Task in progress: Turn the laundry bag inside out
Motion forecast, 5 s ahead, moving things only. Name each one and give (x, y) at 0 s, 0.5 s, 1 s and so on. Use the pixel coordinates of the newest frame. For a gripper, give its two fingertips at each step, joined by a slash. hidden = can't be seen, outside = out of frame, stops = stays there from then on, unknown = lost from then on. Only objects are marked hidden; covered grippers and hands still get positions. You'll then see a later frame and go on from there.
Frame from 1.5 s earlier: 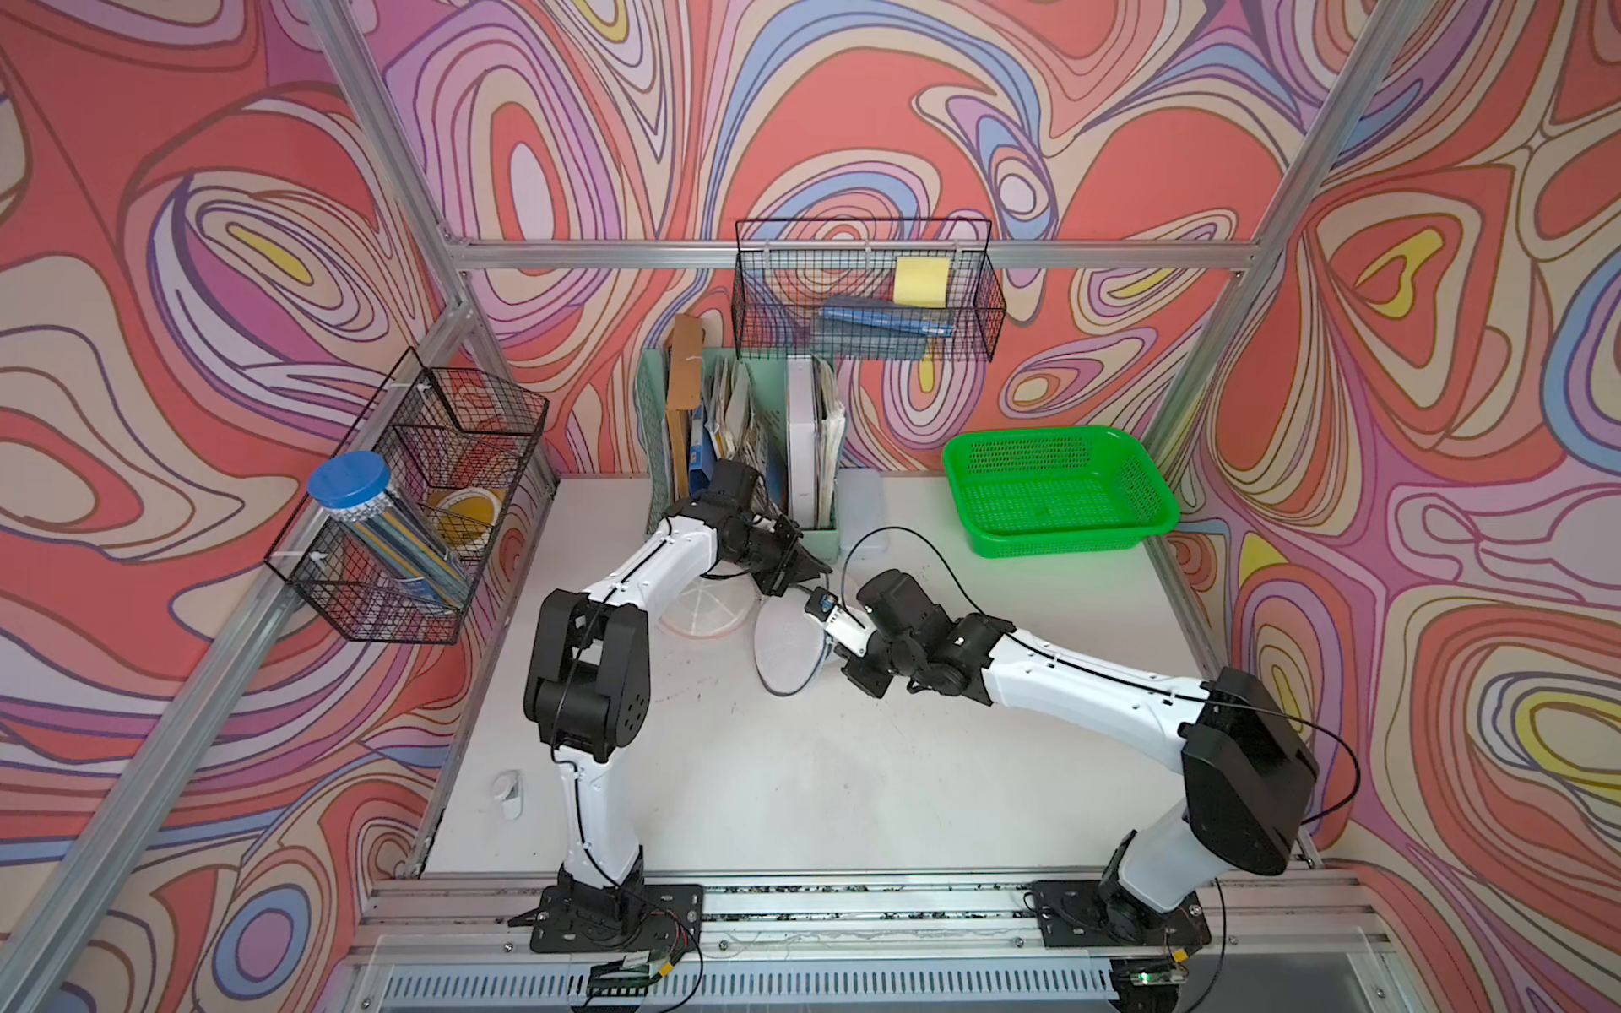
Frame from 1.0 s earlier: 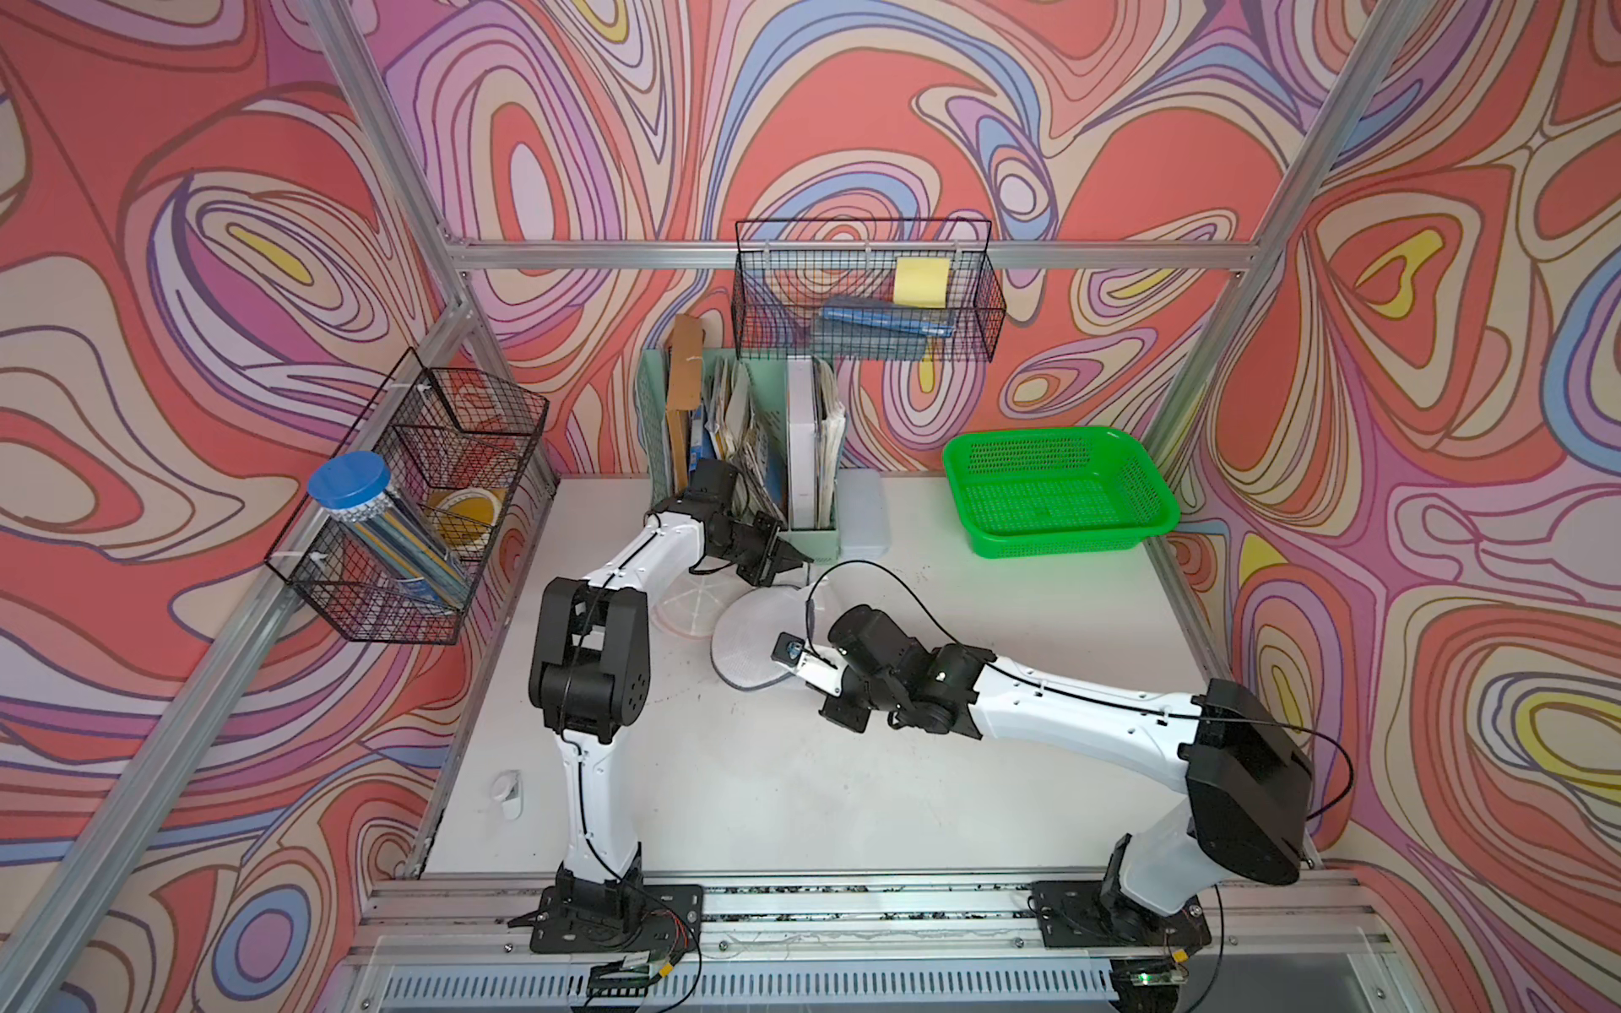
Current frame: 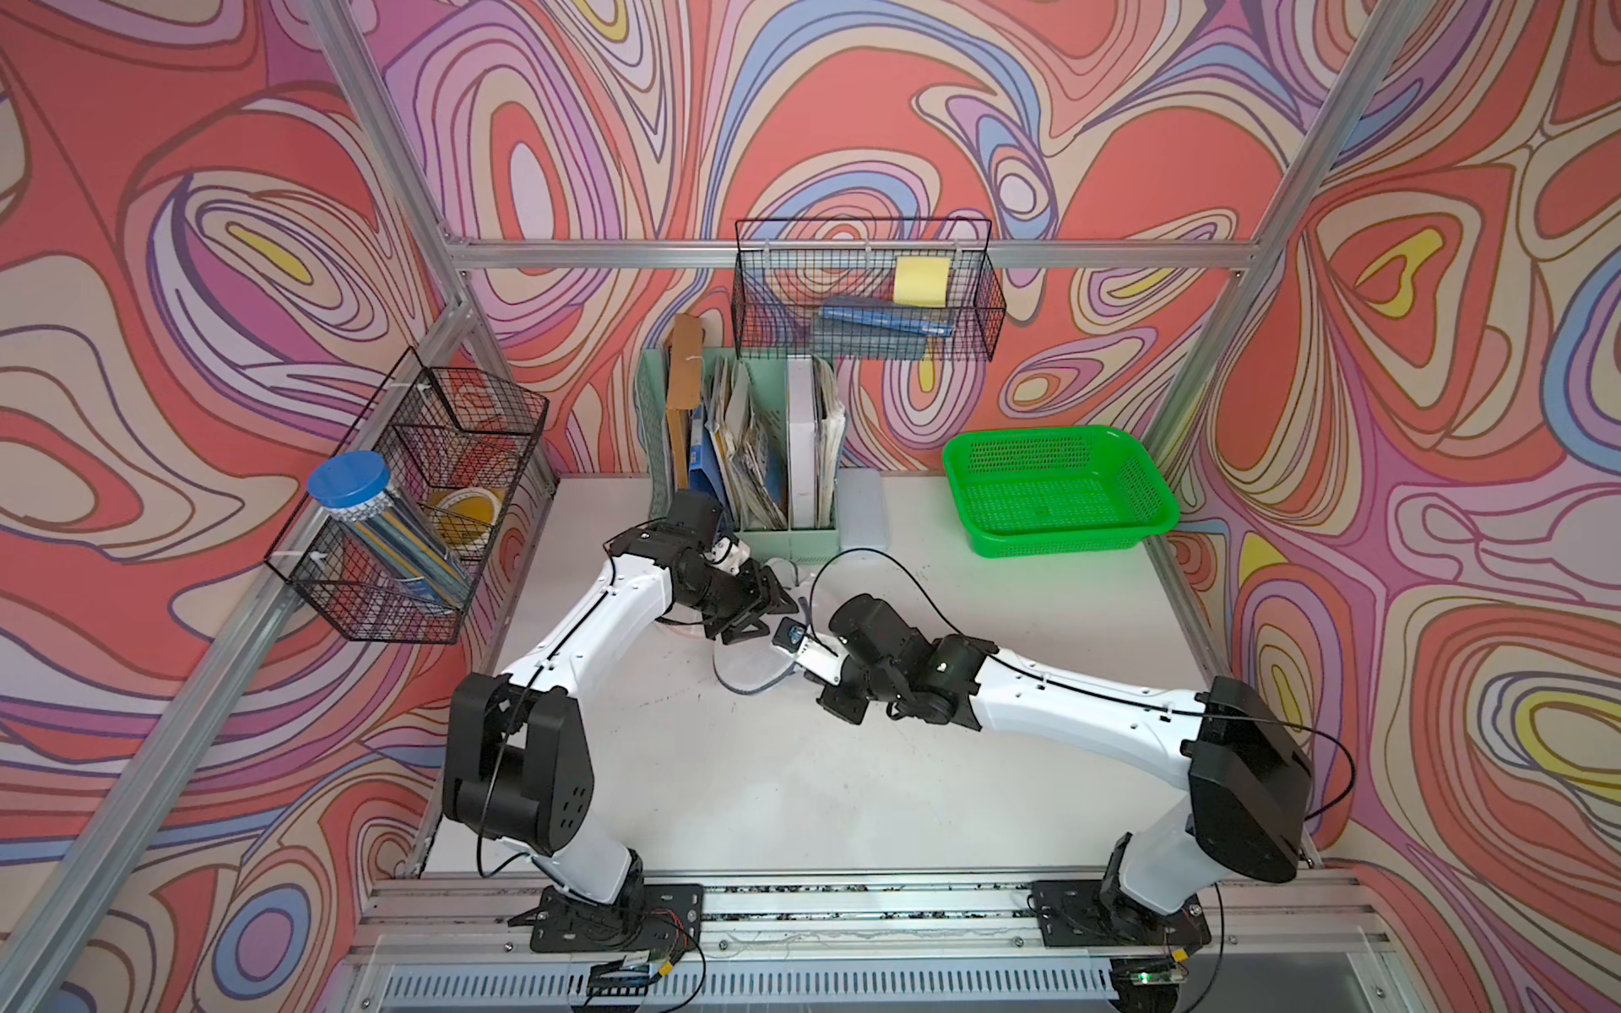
white mesh laundry bag: (760, 648) (765, 649) (770, 650) (775, 651) (810, 648) (811, 646) (806, 644) (796, 644) (803, 640) stops
robot's left gripper: (770, 630)/(797, 610) (787, 644)/(816, 632) (799, 642)/(827, 636) (815, 654)/(819, 654) (809, 627)/(810, 626) (804, 603)/(805, 603) (775, 613)/(798, 599) (790, 616)/(816, 605) (815, 614)/(849, 603) (834, 617)/(836, 616) (834, 617)/(835, 617)
robot's right gripper: (809, 676)/(810, 672) (804, 677)/(805, 674) (807, 688)/(808, 685) (807, 690)/(808, 686) (814, 683)/(815, 680) (817, 693)/(818, 690) (802, 692)/(803, 689) (833, 675)/(848, 657) (861, 648)/(883, 637) (857, 663)/(877, 648) (838, 672)/(851, 661)

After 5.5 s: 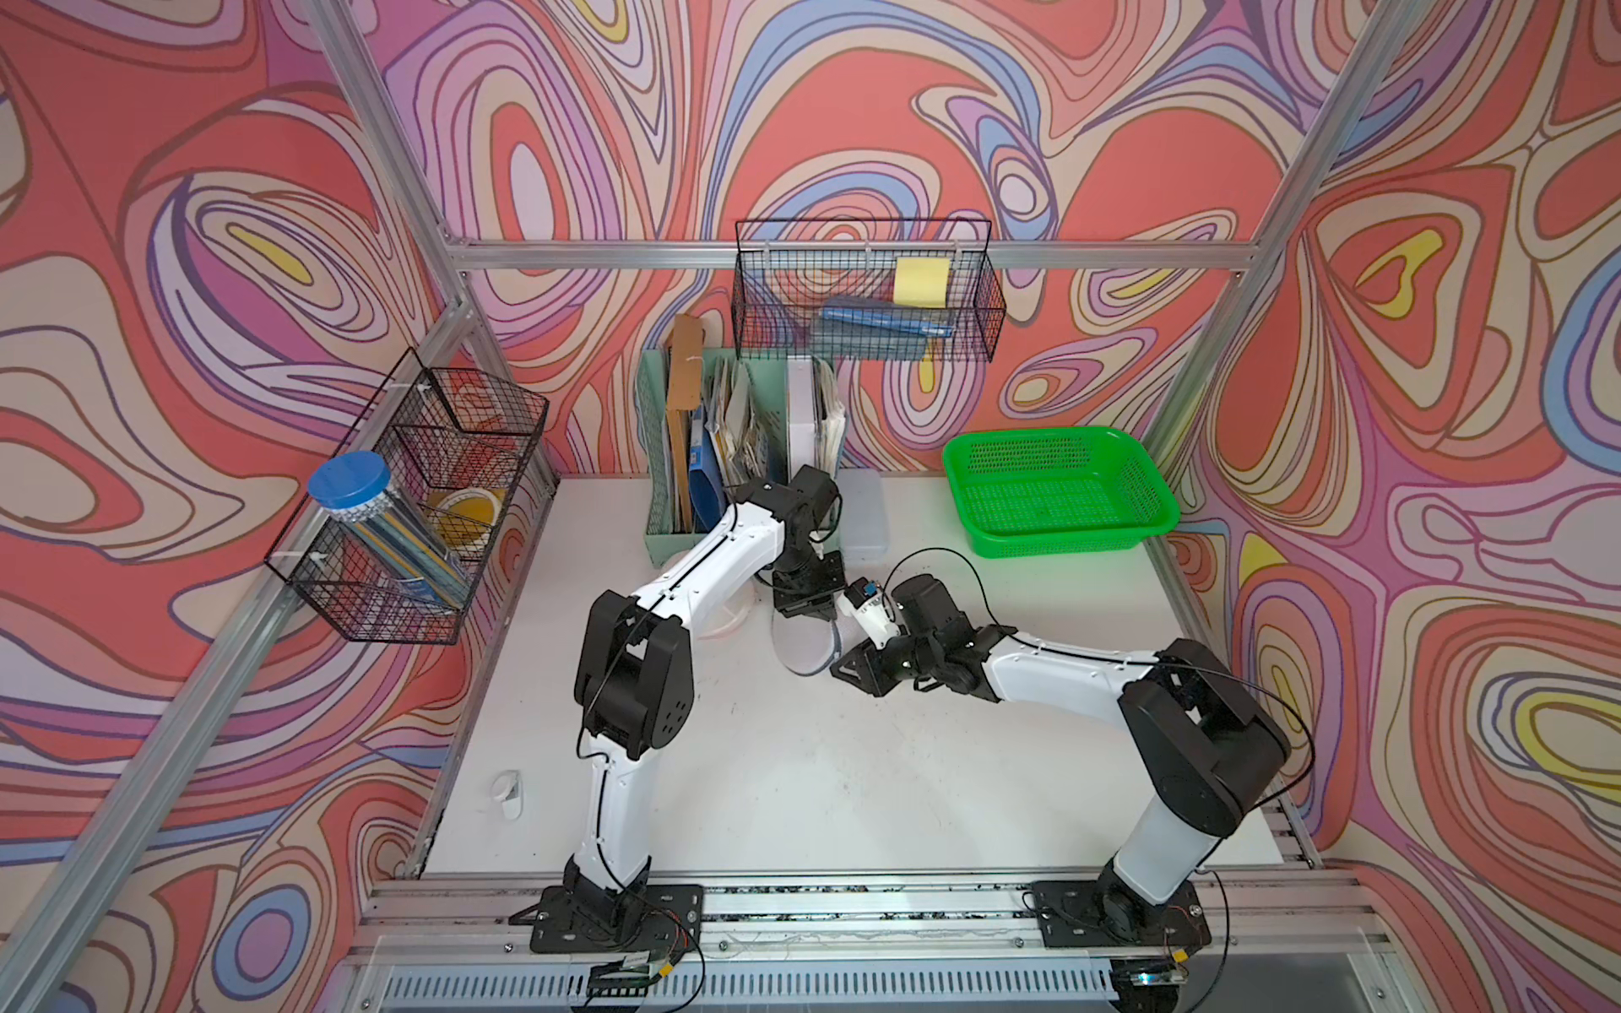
robot's left gripper: (835, 618)/(836, 617) (835, 617)/(836, 617) (832, 616)/(834, 616) (806, 590)/(807, 589) (781, 594)/(781, 593) (794, 625)/(818, 606) (802, 642)/(827, 633) (816, 626)/(818, 625) (792, 621)/(796, 612) (818, 633)/(842, 618) (829, 626)/(831, 625)

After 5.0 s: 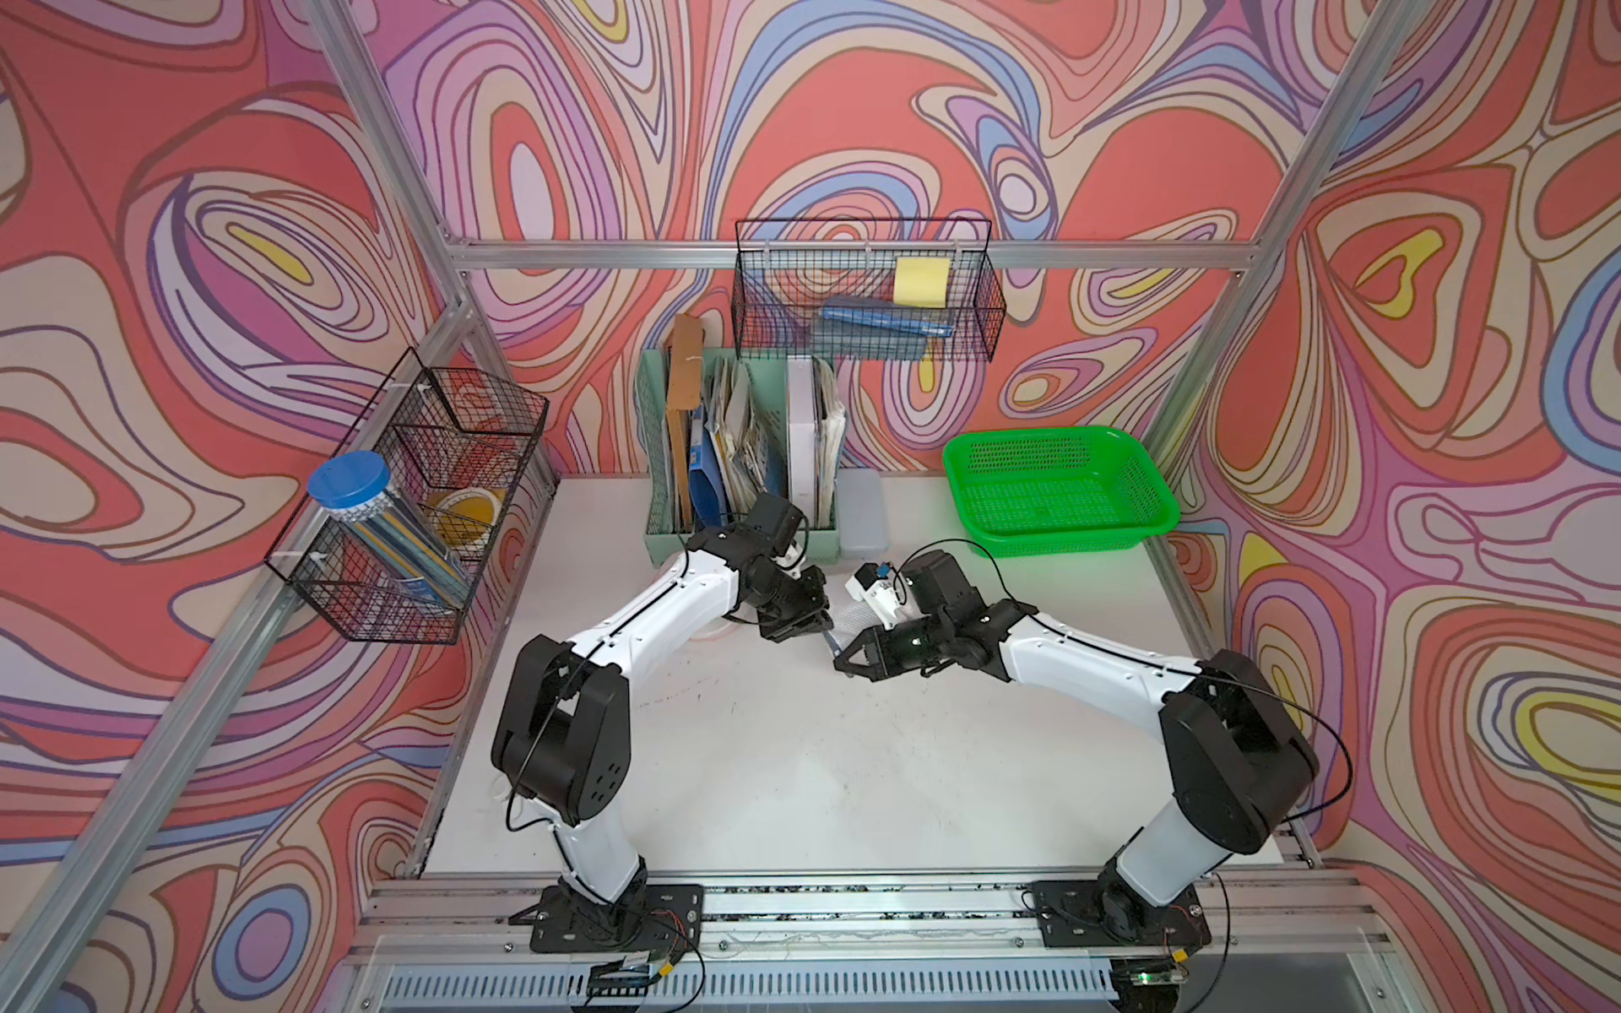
robot's left gripper: (829, 626)/(831, 626) (795, 616)/(796, 614) (807, 637)/(833, 623) (774, 622)/(817, 607) (816, 644)/(847, 634) (827, 638)/(828, 637) (789, 623)/(790, 621) (775, 630)/(797, 603) (812, 632)/(845, 614) (823, 619)/(824, 618) (780, 613)/(815, 588)

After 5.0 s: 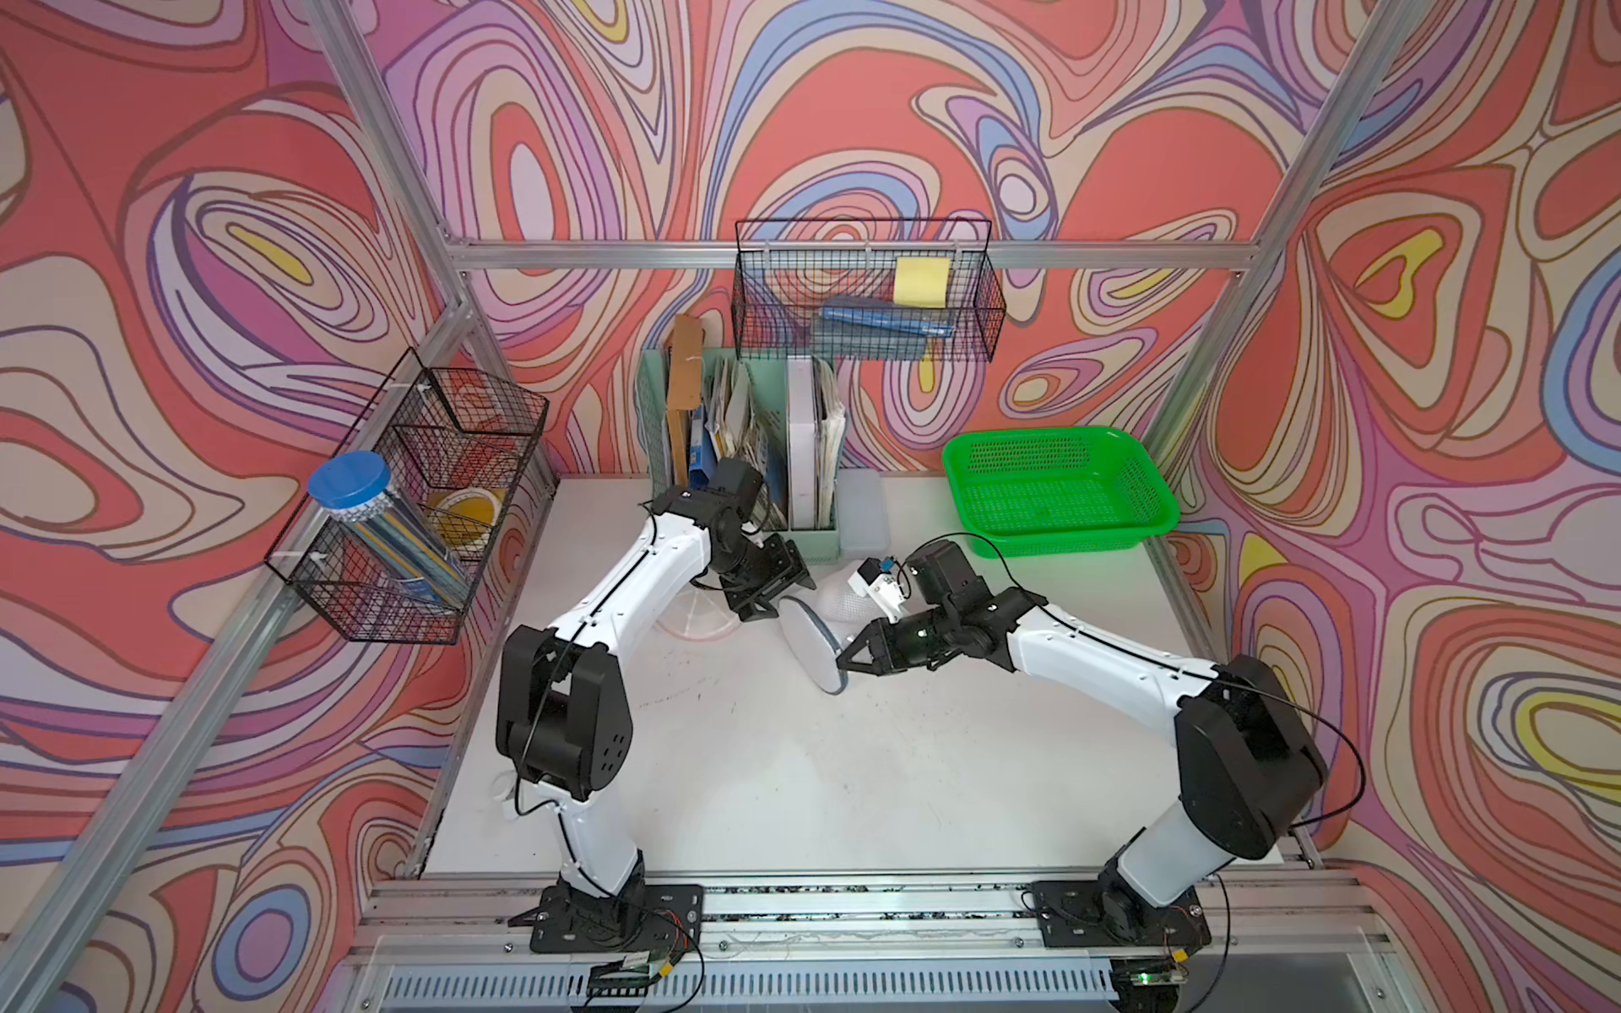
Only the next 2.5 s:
white mesh laundry bag: (831, 626) (859, 582) (869, 577) (874, 574) stops
robot's left gripper: (780, 613)/(815, 588) (747, 595)/(802, 564) (693, 635)/(752, 609) (673, 629)/(734, 606) (591, 655)/(655, 641) (617, 619)/(677, 615)
robot's right gripper: (840, 664)/(842, 663) (880, 601)/(886, 605) (892, 569)/(931, 583) (886, 580)/(934, 566) (993, 593)/(1058, 591) (1016, 596)/(1079, 597)

